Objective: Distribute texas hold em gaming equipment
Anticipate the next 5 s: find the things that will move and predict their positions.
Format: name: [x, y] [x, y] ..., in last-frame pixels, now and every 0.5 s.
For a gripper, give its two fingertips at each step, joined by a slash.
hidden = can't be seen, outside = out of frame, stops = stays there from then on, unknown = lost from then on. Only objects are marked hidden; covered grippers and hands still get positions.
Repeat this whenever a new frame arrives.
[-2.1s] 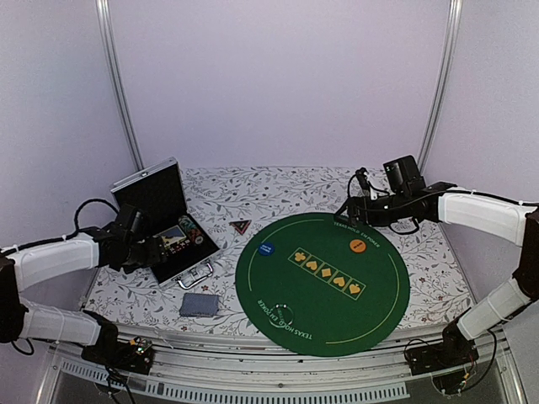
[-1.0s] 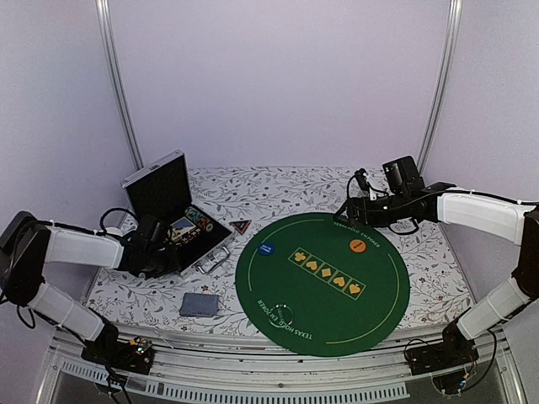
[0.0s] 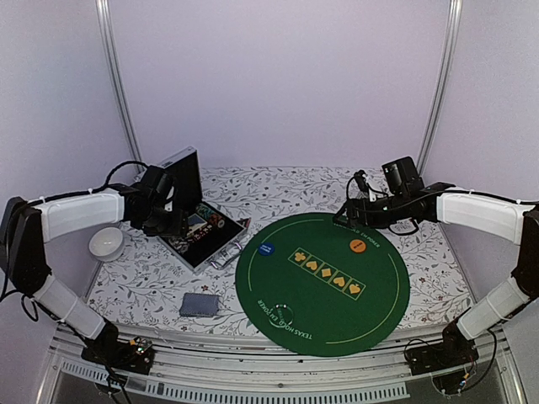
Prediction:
robot's left gripper: [166, 230]/[188, 230] [165, 237]/[186, 244] [169, 239]/[184, 246] [173, 243]/[186, 249] [175, 245]/[188, 251] [178, 241]/[191, 248] [177, 246]/[185, 250] [176, 240]/[183, 243] [205, 194]/[213, 195] [243, 203]/[250, 202] [248, 206]/[254, 206]
robot's right gripper: [333, 220]/[356, 221] [333, 223]/[356, 223] [332, 224]/[355, 225] [331, 224]/[354, 225] [331, 225]/[354, 225] [331, 227]/[354, 227] [331, 227]/[354, 227] [331, 227]/[354, 227] [296, 222]/[319, 205] [244, 225]/[265, 193] [239, 212]/[250, 194]

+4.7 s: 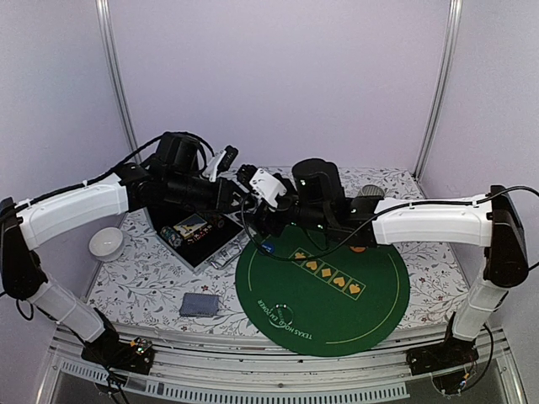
robot's left gripper: [247, 205]/[253, 204] [248, 205]/[254, 205] [249, 208]/[255, 207] [249, 207]/[255, 206] [254, 219]/[260, 218] [271, 260]/[276, 259] [273, 278]/[278, 276] [269, 278]/[278, 276] [261, 271]/[272, 269] [244, 247]/[255, 245] [234, 237]/[246, 235]
robot's right gripper: [238, 215]/[256, 187] [241, 211]/[249, 195] [242, 213]/[251, 189] [243, 210]/[249, 192] [250, 222]/[256, 206] [268, 264]/[275, 251] [270, 282]/[277, 270] [271, 284]/[277, 272] [274, 283]/[281, 271] [288, 274]/[295, 264] [291, 245]/[300, 238]

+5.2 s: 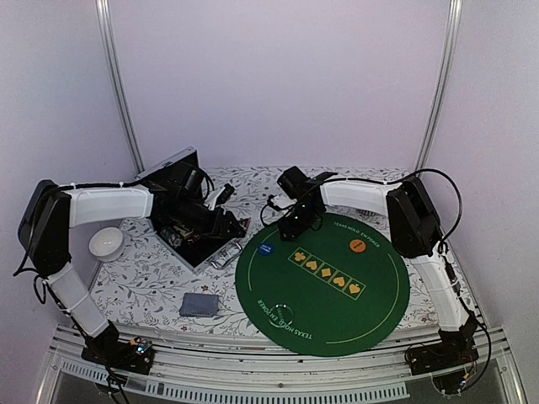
light patterned poker chip stack: [175, 241] [175, 241] [175, 241] [175, 241] [175, 241] [175, 241] [175, 241] [175, 241] [175, 241] [177, 242] [187, 216]
robot's left gripper: [231, 236]/[244, 235] [228, 237]/[241, 237] [227, 232]/[240, 232] [226, 233]/[239, 233] [217, 217]/[233, 219] [186, 220]/[199, 225] [170, 238]/[182, 243] [169, 238]/[181, 243] [173, 240]/[184, 244] [175, 240]/[186, 244] [177, 240]/[180, 241]
robot's right gripper: [283, 239]/[292, 232] [277, 239]/[285, 231] [276, 238]/[285, 231] [269, 241]/[287, 225] [262, 234]/[283, 216] [275, 218]/[297, 198] [279, 229]/[301, 208] [278, 230]/[299, 210] stops

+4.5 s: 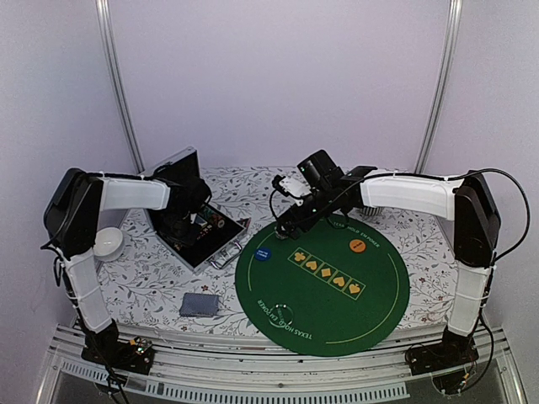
light patterned poker chip stack: [177, 242] [187, 216] [198, 191] [234, 200] [234, 201] hidden hidden hidden hidden hidden hidden
robot's left gripper: [175, 240]/[186, 244] [177, 240]/[180, 241] [199, 185]/[203, 185] [235, 196]/[238, 195] [239, 197]/[242, 195] [240, 197]/[243, 195] [243, 205]/[251, 202] [235, 209]/[246, 205] [220, 213]/[232, 211] [217, 216]/[230, 215] [215, 216]/[228, 215]
robot's right gripper: [278, 232]/[299, 212] [278, 233]/[300, 213] [257, 222]/[278, 191] [228, 212]/[243, 186] [231, 205]/[243, 184] [233, 203]/[240, 188] [239, 214]/[246, 199] [262, 229]/[269, 216] [338, 249]/[348, 243] [376, 244]/[387, 242] [378, 248]/[388, 247]

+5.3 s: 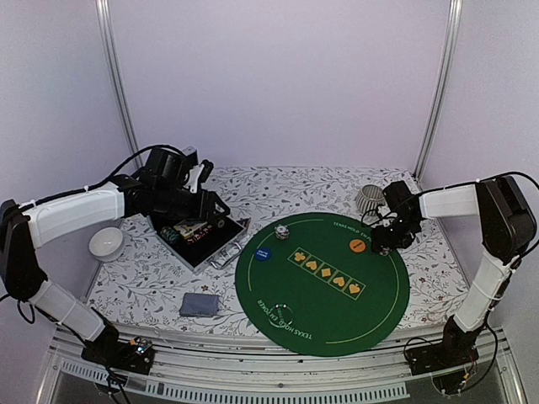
robot's left gripper: [215, 213]/[229, 212] [212, 203]/[228, 204] [211, 207]/[226, 211] [210, 213]/[223, 218] [212, 214]/[223, 219] [212, 215]/[225, 220] [211, 213]/[226, 219] [212, 215]/[226, 221] stops
robot's right gripper: [373, 248]/[393, 245] [370, 224]/[398, 220] [361, 212]/[388, 209] [360, 213]/[387, 210] [359, 214]/[385, 211] [357, 217]/[383, 213] [357, 217]/[383, 214] [356, 217]/[382, 214] stops

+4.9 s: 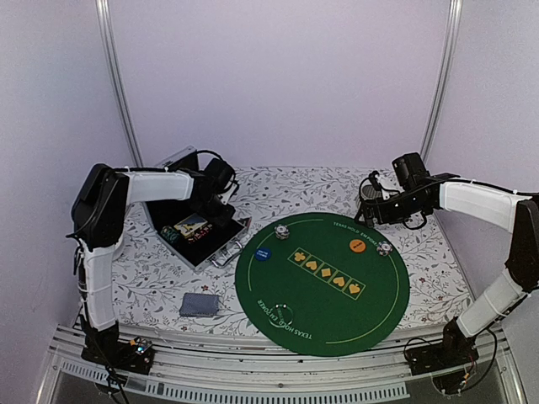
robot's left gripper: [215, 216]/[228, 223] [213, 214]/[226, 222] [212, 214]/[225, 222] [213, 219]/[225, 226] [213, 217]/[221, 221] [204, 204]/[213, 207] [224, 181]/[232, 181] [251, 194]/[258, 193] [253, 197]/[259, 195] stops
robot's right gripper: [356, 220]/[381, 218] [355, 222]/[380, 219] [354, 224]/[379, 221] [354, 224]/[379, 221] [354, 224]/[379, 221] [353, 225]/[378, 222] [285, 219]/[309, 193] [250, 210]/[266, 185] [251, 206]/[265, 180] [251, 206]/[257, 185] [252, 205]/[257, 188]

